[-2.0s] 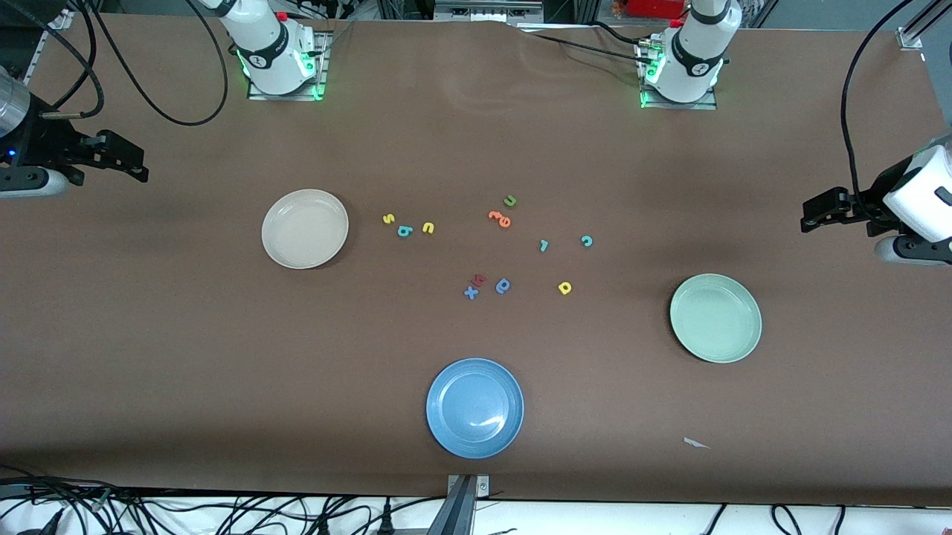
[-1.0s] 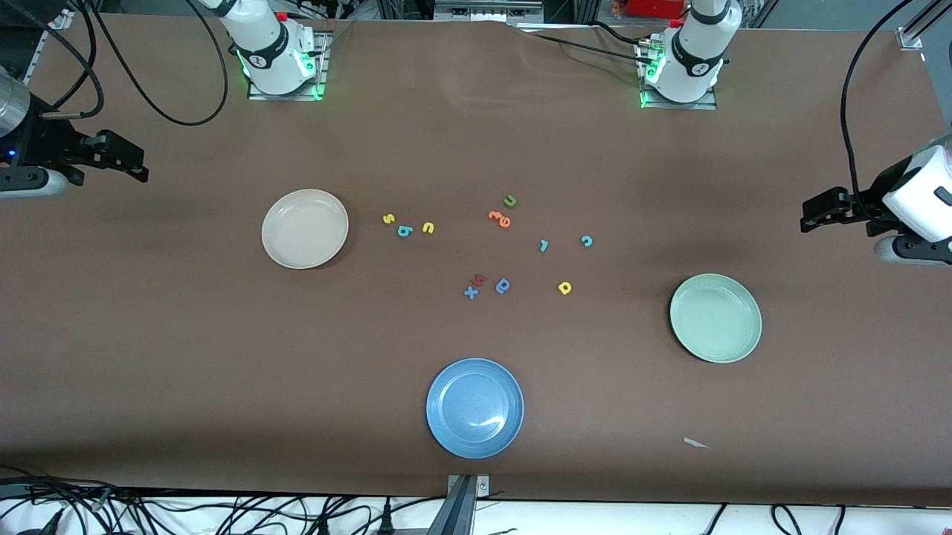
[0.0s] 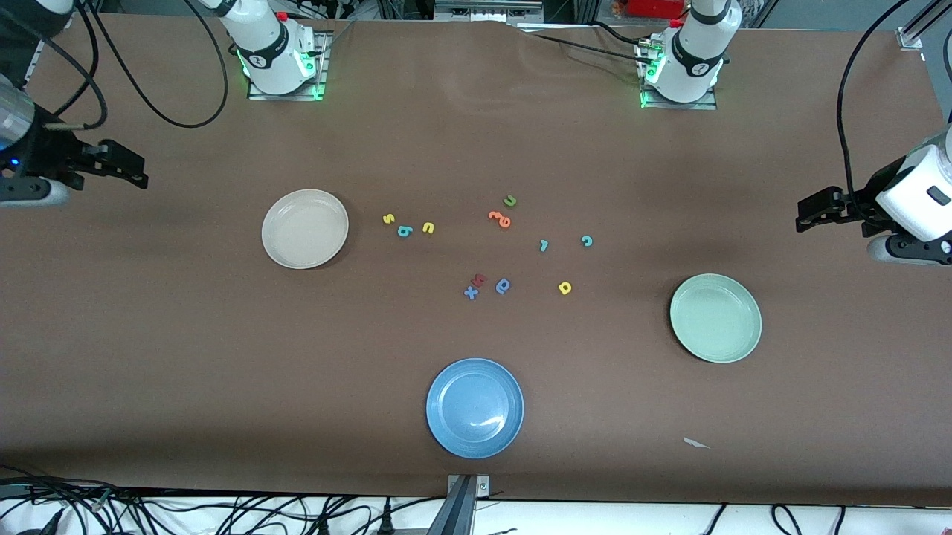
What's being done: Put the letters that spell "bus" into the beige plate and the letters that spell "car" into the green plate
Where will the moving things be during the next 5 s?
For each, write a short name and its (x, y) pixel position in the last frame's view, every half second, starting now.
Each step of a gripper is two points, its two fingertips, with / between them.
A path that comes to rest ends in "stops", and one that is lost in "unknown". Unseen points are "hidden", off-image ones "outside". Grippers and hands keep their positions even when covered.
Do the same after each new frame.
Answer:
robot's left gripper: (799, 225)/(861, 230) (761, 223)/(821, 230) (700, 224)/(755, 232) (624, 248)/(675, 253) (562, 271)/(607, 275) (546, 276)/(586, 278) (548, 277)/(583, 279) (545, 284)/(580, 282) (546, 285)/(578, 280) stops
robot's right gripper: (86, 185)/(144, 183) (111, 200)/(166, 200) (151, 215)/(201, 212) (212, 215)/(253, 212) (236, 224)/(274, 221) (248, 231)/(280, 229) (253, 229)/(289, 225) (314, 214)/(352, 212) (365, 206)/(401, 207) (370, 216)/(406, 214) (369, 216)/(405, 212)

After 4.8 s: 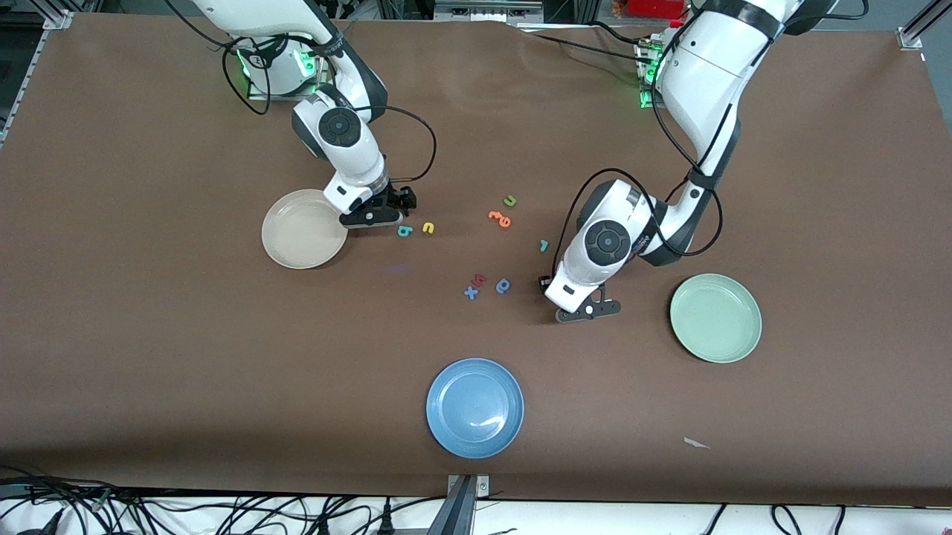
robot's left gripper: (550, 289)/(574, 285) (552, 289)/(572, 285) (556, 289)/(570, 286) (557, 288)/(570, 286) (557, 289)/(570, 287) (576, 300)/(588, 299) (650, 305)/(664, 306) (716, 320)/(731, 322) (706, 321)/(724, 324) (677, 307)/(719, 314) (598, 275)/(637, 274)
robot's right gripper: (370, 217)/(405, 214) (370, 216)/(404, 212) (372, 218)/(404, 214) (377, 221)/(403, 217) (382, 222)/(400, 219) (385, 222)/(396, 221) (355, 224)/(367, 222) (303, 230)/(316, 228) (295, 229)/(327, 220) (343, 222)/(376, 218) (389, 223)/(421, 219)

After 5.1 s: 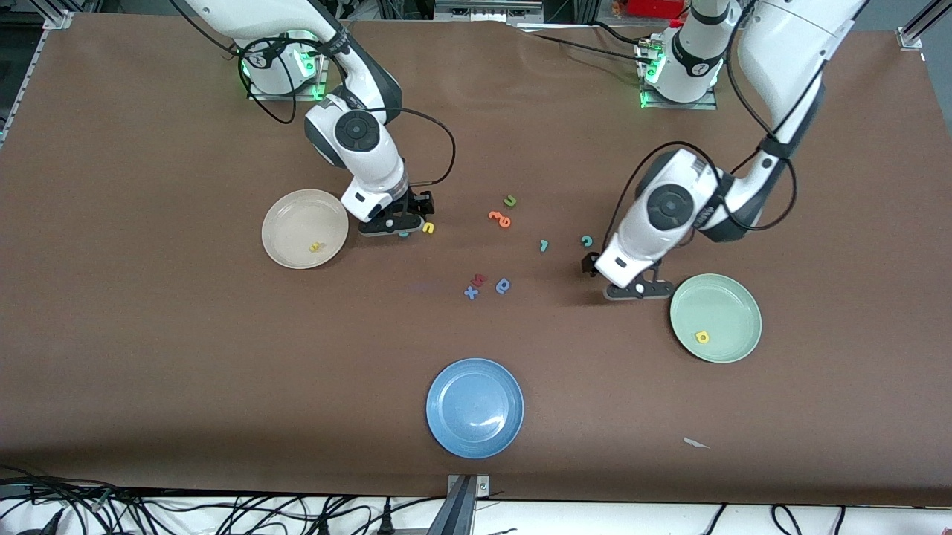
teal letter b: (405, 230) (405, 230) hidden hidden hidden (405, 230) (391, 233) (358, 239) (334, 240) stops
robot's left gripper: (592, 272)/(632, 270) (572, 251)/(608, 247) (577, 246)/(604, 243) (579, 244)/(598, 242) (580, 243)/(595, 242) (580, 242)/(591, 241) (580, 242)/(591, 241) (603, 254)/(614, 253) (686, 289)/(699, 290) (683, 305)/(711, 313) (594, 283)/(635, 292)
robot's right gripper: (391, 223)/(423, 219) (390, 227)/(421, 221) (393, 231)/(423, 224) (387, 235)/(417, 227) (389, 235)/(415, 229) (393, 235)/(414, 230) (397, 235)/(411, 231) (356, 247)/(372, 244) (321, 240)/(336, 236) (309, 235)/(344, 227) (340, 226)/(377, 222)

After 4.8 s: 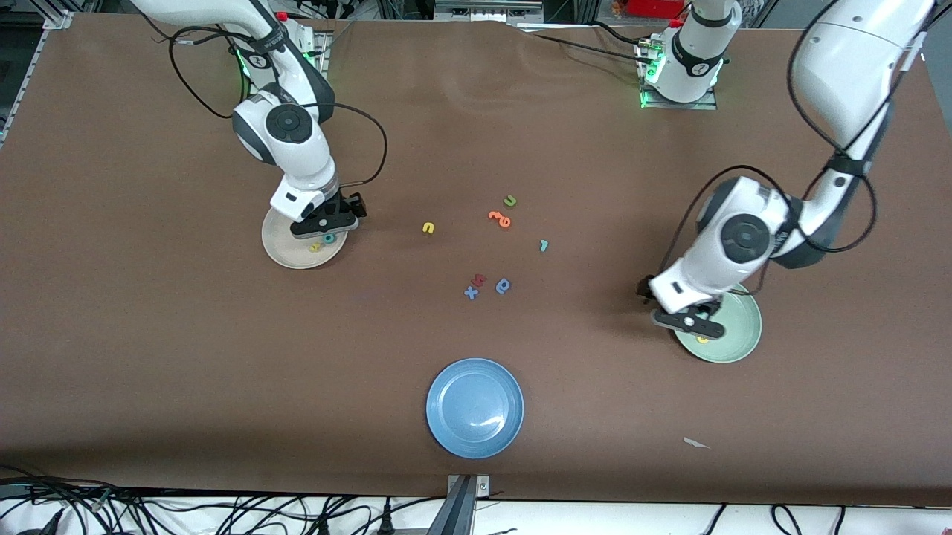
yellow letter u: (428, 227) hidden hidden hidden hidden hidden hidden hidden hidden (337, 231) (336, 229)
teal letter r: (543, 245) hidden hidden hidden hidden hidden hidden hidden hidden hidden (717, 325)
robot's left gripper: (647, 300)/(688, 311) (555, 260)/(593, 267) (532, 242)/(566, 249) (526, 236)/(552, 242) (531, 239)/(551, 243) (536, 241)/(547, 243) (539, 242)/(546, 244) (571, 273)/(578, 275) (640, 302)/(648, 303) (715, 314)/(727, 315) (729, 309)/(773, 310)
robot's right gripper: (317, 232)/(354, 225) (376, 220)/(412, 219) (404, 221)/(439, 221) (410, 225)/(442, 225) (412, 229)/(436, 228) (417, 230)/(431, 229) (419, 230)/(430, 230) (363, 248)/(375, 246) (325, 235)/(337, 232) (307, 231)/(343, 224) (285, 220)/(328, 220)

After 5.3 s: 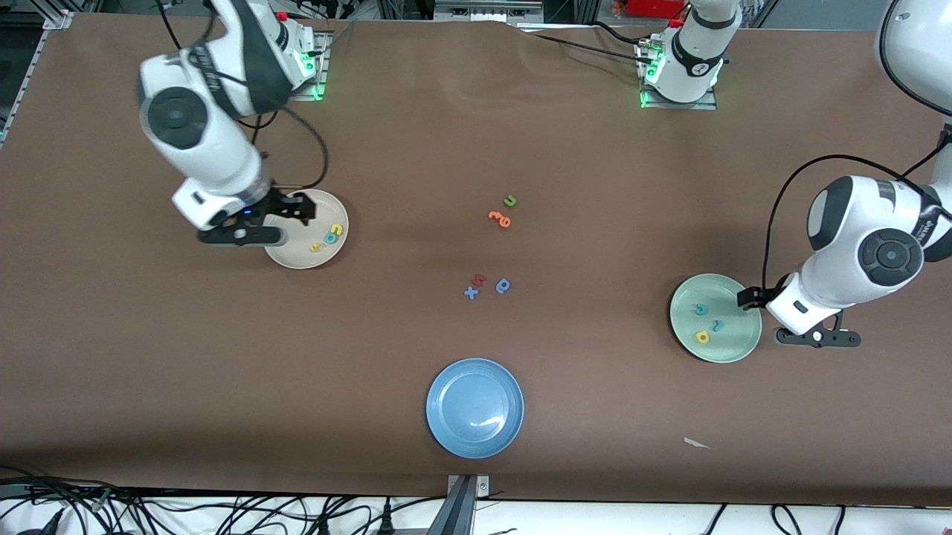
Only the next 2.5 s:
robot's left gripper: (746, 305)/(793, 307) (752, 290)/(798, 297) (747, 248)/(796, 254) (788, 192)/(847, 199) (805, 170)/(867, 177) (806, 172)/(867, 179)
robot's right gripper: (255, 221)/(302, 222) (163, 218)/(215, 222) (107, 204)/(163, 207) (85, 195)/(144, 199) (88, 192)/(144, 196) (93, 192)/(149, 195)

